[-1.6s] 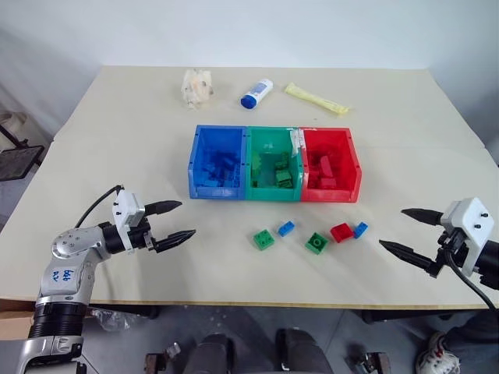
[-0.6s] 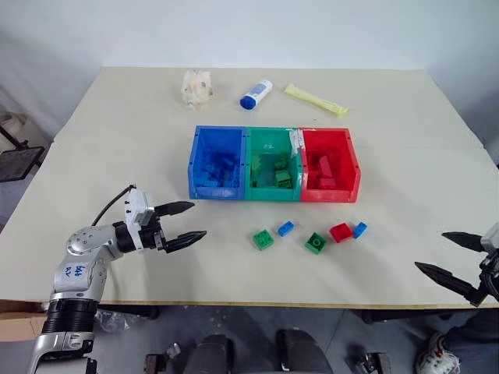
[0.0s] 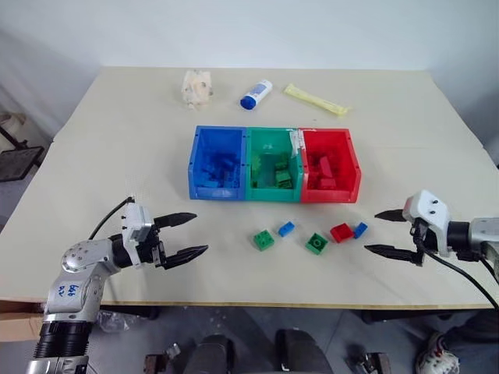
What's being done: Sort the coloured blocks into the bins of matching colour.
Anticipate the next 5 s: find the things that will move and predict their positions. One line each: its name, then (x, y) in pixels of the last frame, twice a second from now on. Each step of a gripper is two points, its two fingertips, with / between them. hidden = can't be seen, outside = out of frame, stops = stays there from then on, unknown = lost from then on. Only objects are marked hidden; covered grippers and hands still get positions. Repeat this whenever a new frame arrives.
small blue block: (360, 230) (353, 217) (346, 204) (327, 184) (270, 205) (213, 227) (216, 245) (220, 245) stops
red block: (342, 232) (341, 232) (340, 233) (339, 233) hidden hidden hidden (342, 235) (342, 235) (343, 232) (340, 189)
left gripper: (197, 216)/(209, 246) (200, 213)/(212, 244) (203, 210)/(215, 241) (207, 208)/(218, 240) (203, 210)/(215, 242) (199, 212)/(213, 244) (197, 216)/(209, 249) (195, 222)/(204, 256) (195, 225)/(201, 261) (195, 226)/(202, 263) (198, 221)/(205, 258)
right gripper: (374, 216)/(363, 246) (362, 205)/(351, 230) (350, 194)/(339, 214) (326, 174)/(315, 189) (274, 156)/(259, 181) (223, 139)/(203, 172) (293, 180)/(276, 213) (364, 220)/(351, 255) (364, 222)/(354, 254) (342, 217)/(334, 241) (342, 178)/(330, 198)

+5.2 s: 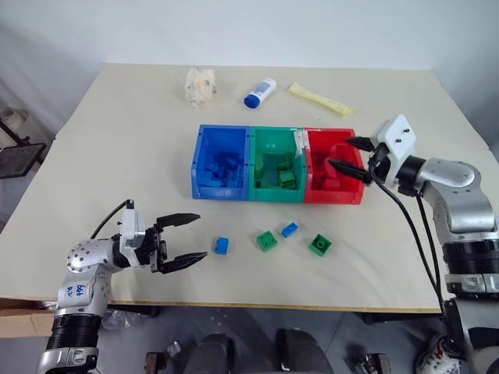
red block: (338, 153) (323, 162) (317, 163) (319, 163) (316, 163) (314, 163) (315, 162) hidden (317, 163) stops
green block: (320, 245) (320, 245) (318, 243) (319, 244) (316, 241) (312, 233) (297, 185) (269, 172) stops
left gripper: (201, 217)/(208, 253) (202, 214)/(209, 250) (198, 213)/(203, 249) (194, 221)/(197, 258) (193, 229)/(194, 267) (192, 232)/(193, 271) (189, 218)/(194, 257) (193, 210)/(199, 250) (197, 208)/(203, 247) (197, 209)/(202, 248) (199, 212)/(203, 251)
right gripper: (345, 139)/(327, 161) (354, 178)/(337, 207) (404, 231)/(391, 266) (358, 231)/(349, 266) (322, 228)/(316, 254) (318, 228)/(313, 246) (305, 184)/(295, 200) (281, 151)/(270, 175) (315, 179)/(305, 214) (342, 203)/(333, 241) (342, 215)/(334, 252)

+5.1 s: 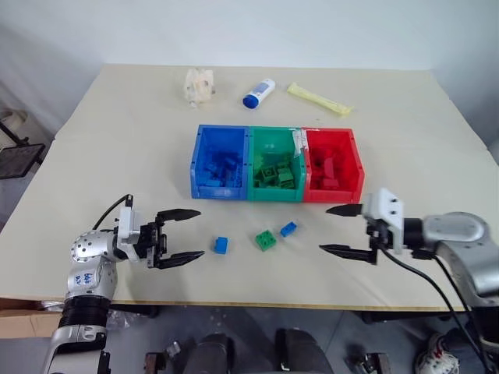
small blue block: (288, 229) (288, 229) (289, 228) (296, 227) (295, 226) (289, 220) (262, 196) (235, 172) (219, 160) stops
left gripper: (201, 213)/(205, 252) (197, 225)/(203, 266) (195, 227)/(201, 269) (196, 225)/(202, 267) (195, 225)/(201, 267) (195, 223)/(201, 264) (196, 220)/(202, 260) (197, 218)/(204, 257) (198, 215)/(205, 255) (196, 215)/(206, 252) (165, 233)/(180, 266)
right gripper: (325, 211)/(318, 246) (286, 213)/(282, 240) (281, 215)/(279, 228) (278, 192)/(275, 206) (297, 215)/(292, 237) (292, 215)/(288, 225) (271, 186)/(263, 200) (249, 157)/(239, 176) (243, 141)/(229, 170) (284, 183)/(276, 219) (331, 210)/(326, 245)

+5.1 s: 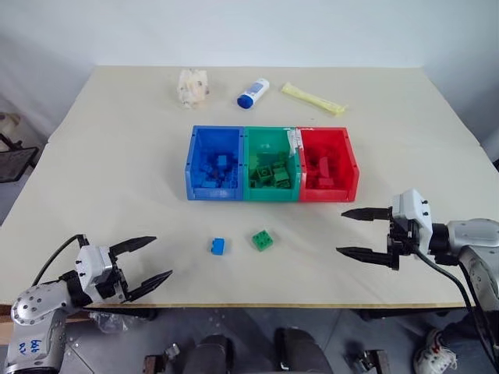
small blue block: (218, 246) (220, 246) (222, 239) (225, 224) (231, 151) stops
red block: (313, 162) (316, 163) (319, 163) (323, 164) stops
green block: (264, 174) (267, 174) (270, 174) stops
small blue block: (222, 161) (225, 161) (228, 161) (232, 161) (231, 162) (233, 164) (235, 165) (234, 165) (237, 165) (238, 165) hidden
green block: (262, 240) (264, 241) (266, 241) (269, 241) (269, 241) (269, 241) (270, 241) (269, 240) (272, 238) (274, 228) (278, 166)
left gripper: (157, 238)/(173, 270) (188, 235)/(203, 269) (217, 227)/(228, 256) (224, 214)/(233, 233) (230, 141)/(244, 158) (209, 158)/(227, 189) (167, 213)/(172, 249) (238, 221)/(243, 257) (277, 226)/(279, 249) (280, 217)/(284, 236) (287, 139)/(302, 167)
right gripper: (341, 214)/(335, 249) (341, 209)/(334, 244) (342, 204)/(334, 238) (347, 197)/(335, 232) (350, 189)/(334, 222) (349, 189)/(334, 224) (356, 202)/(346, 236) (357, 212)/(351, 250) (360, 218)/(354, 257) (370, 210)/(359, 249) (380, 192)/(362, 228)

